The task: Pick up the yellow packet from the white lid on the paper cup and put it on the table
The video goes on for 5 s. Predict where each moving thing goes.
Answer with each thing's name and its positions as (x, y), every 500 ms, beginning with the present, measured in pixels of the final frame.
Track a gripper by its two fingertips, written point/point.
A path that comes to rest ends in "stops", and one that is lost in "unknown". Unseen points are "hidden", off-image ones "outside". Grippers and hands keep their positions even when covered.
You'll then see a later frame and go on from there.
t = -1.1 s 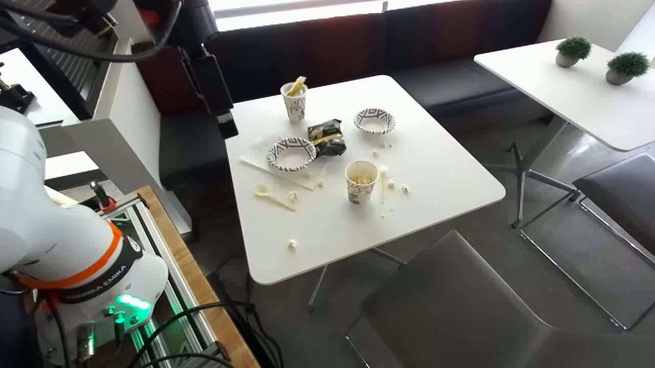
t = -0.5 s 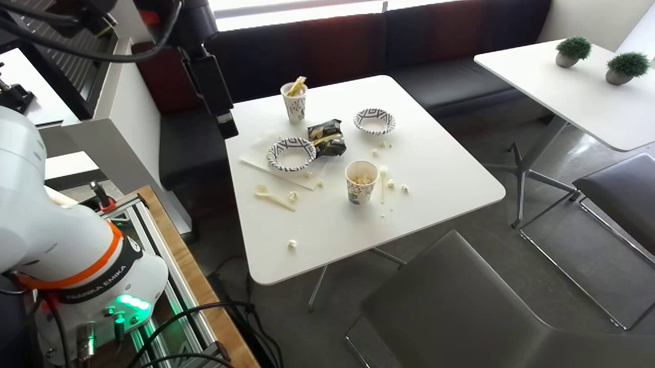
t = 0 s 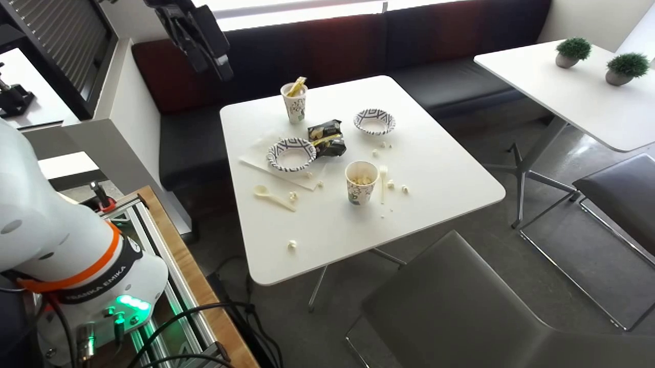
gripper: (228, 75)/(204, 69) (211, 39)/(181, 44) (232, 38)/(203, 42) (251, 41)/(223, 46) (264, 44)/(238, 46) (295, 67)/(271, 65) (298, 75)/(283, 74) (301, 82)/(291, 81) (300, 88)/(288, 86) (301, 91)/(292, 90) (300, 90)/(297, 89)

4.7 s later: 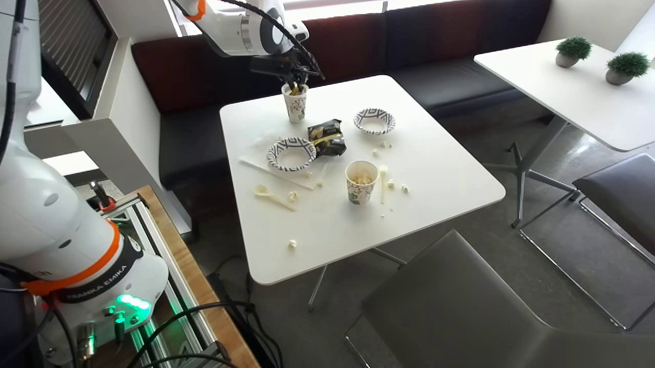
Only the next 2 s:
yellow packet: (297, 86) (298, 80) (298, 75) (315, 68) (332, 64)
gripper: (301, 91)/(293, 90) (299, 88)/(299, 88) (299, 82)/(299, 82) (316, 66)/(316, 66) (337, 69)/(337, 69)

